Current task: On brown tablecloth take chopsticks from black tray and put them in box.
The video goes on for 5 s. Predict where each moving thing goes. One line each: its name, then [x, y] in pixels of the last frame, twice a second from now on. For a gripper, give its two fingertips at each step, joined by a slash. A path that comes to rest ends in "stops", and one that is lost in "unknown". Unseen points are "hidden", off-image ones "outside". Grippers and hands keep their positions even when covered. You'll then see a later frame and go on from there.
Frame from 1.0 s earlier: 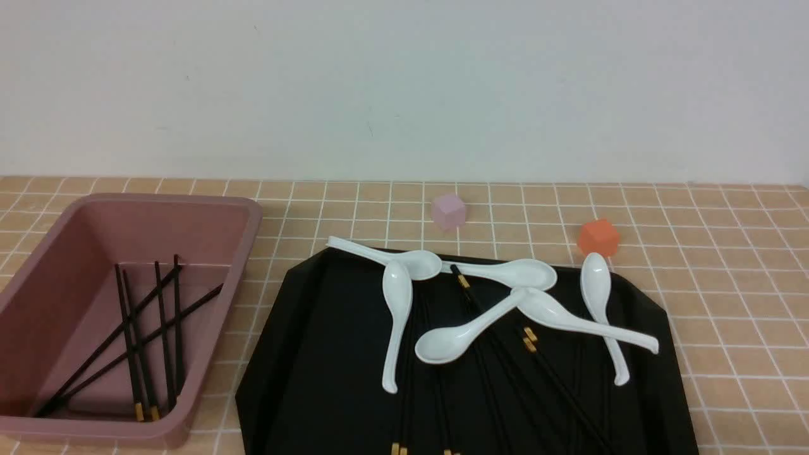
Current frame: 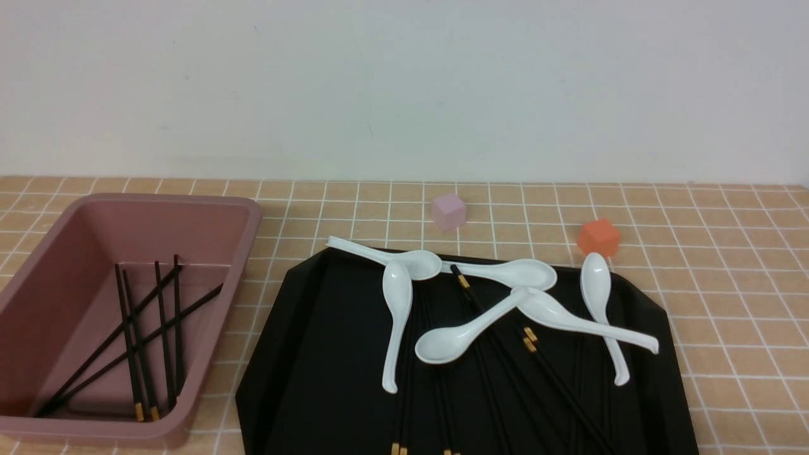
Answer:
pair of black gold-banded chopsticks: [407, 369] [407, 369] [407, 369] [407, 369] [407, 369] [407, 369] [407, 369] [407, 369] [406, 369] [391, 324] [284, 252]
robot's left gripper: outside outside outside outside [226, 450]/[226, 450] [370, 443]/[370, 443] [396, 423]/[435, 422] [388, 439]/[430, 442] [403, 443]/[418, 444] [392, 399]/[407, 401] [244, 259]/[263, 257]

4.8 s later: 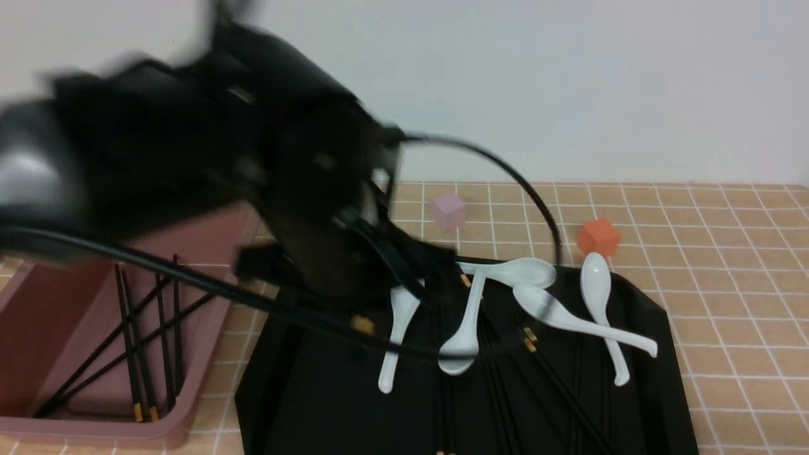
pair of black gold-banded chopsticks: [375, 255] [147, 248] [120, 282] [125, 345] [122, 345] stops
robot's left gripper: [363, 312]/[380, 311] [84, 281]/[104, 279] [107, 332]/[123, 330] [101, 351]/[143, 344] [58, 308]/[61, 307] [46, 449]/[46, 449] [18, 444]/[18, 444] outside outside stops

